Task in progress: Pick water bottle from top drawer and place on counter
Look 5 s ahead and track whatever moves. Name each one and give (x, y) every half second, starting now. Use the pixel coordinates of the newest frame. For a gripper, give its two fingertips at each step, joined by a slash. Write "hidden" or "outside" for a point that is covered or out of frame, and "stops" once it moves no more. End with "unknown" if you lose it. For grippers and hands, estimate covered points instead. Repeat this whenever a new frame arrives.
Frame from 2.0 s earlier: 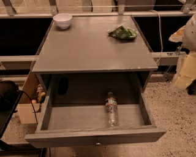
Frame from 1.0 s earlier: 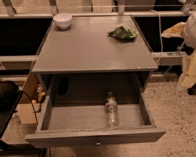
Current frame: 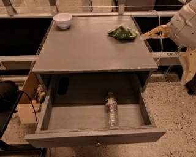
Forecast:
gripper with yellow fingers: (140, 38)/(183, 84) (136, 39)/(182, 82) (129, 47)/(185, 80) (124, 54)/(183, 76) (123, 56)/(181, 76) (117, 63)/(172, 77) (113, 70)/(164, 80) (113, 75)/(161, 84) (111, 81)/(157, 90) (108, 88)/(152, 97) (105, 93)/(146, 102)

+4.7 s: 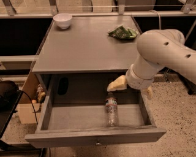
clear plastic water bottle: (112, 109) (112, 109) (112, 109) (112, 109) (112, 109) (112, 109) (112, 109) (112, 109) (112, 109) (111, 109) (107, 109)
gripper with yellow fingers: (107, 90)/(150, 99) (103, 95)/(144, 103) (99, 99)/(139, 108) (94, 103)/(132, 111) (92, 105)/(128, 112) (91, 105)/(127, 112) (90, 106)/(124, 112) (90, 107)/(123, 113) (95, 109)/(123, 113) (100, 111)/(120, 112) (100, 111)/(115, 111)

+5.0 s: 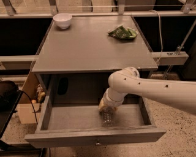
clear plastic water bottle: (107, 109) (107, 107) (107, 106) (107, 103) (109, 100) (110, 97) (113, 99) (116, 105) (116, 101) (114, 92) (112, 82)
gripper with yellow fingers: (100, 111)/(115, 111) (100, 109)/(115, 109) (99, 108)/(115, 108) (99, 105)/(115, 105) (100, 103)/(117, 103) (102, 100)/(119, 100) (103, 102)/(122, 101) (105, 106)/(127, 106) (105, 103)/(127, 103) (103, 94)/(125, 94) (101, 84)/(122, 84)

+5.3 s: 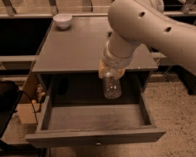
clear plastic water bottle: (111, 75) (112, 64) (109, 58) (108, 57) (108, 56) (107, 55) (106, 53) (106, 53) (107, 54) (108, 54) (109, 54)
gripper with yellow fingers: (100, 77)/(121, 76) (102, 66)/(121, 66) (99, 60)/(117, 61) (98, 59)/(116, 61) (98, 58)/(116, 60) (98, 57)/(115, 59) (96, 55)/(113, 59) (97, 55)/(113, 59) (98, 55)/(114, 59) (99, 54)/(115, 59) (100, 53)/(115, 59)

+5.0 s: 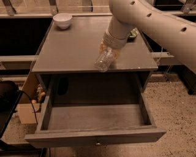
clear plastic water bottle: (109, 54) (111, 54) (112, 54) (112, 54) (111, 54) (112, 54) stops
gripper with yellow fingers: (100, 53)/(115, 59) (102, 52)/(116, 61) (103, 52)/(116, 62) (103, 52)/(116, 62) (104, 52)/(115, 63) (104, 52)/(116, 62) (106, 51)/(117, 63) (107, 51)/(117, 63) (108, 51)/(117, 63) (107, 51)/(117, 63) (105, 49)/(116, 63)

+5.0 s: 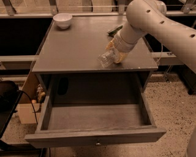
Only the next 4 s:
gripper with yellow fingers: (105, 49)/(116, 63) (106, 50)/(116, 62) (106, 50)/(116, 62) (106, 50)/(116, 63) (105, 49)/(117, 63) (104, 48)/(118, 64) (104, 47)/(119, 65) (103, 46)/(119, 65) (103, 45)/(120, 66)

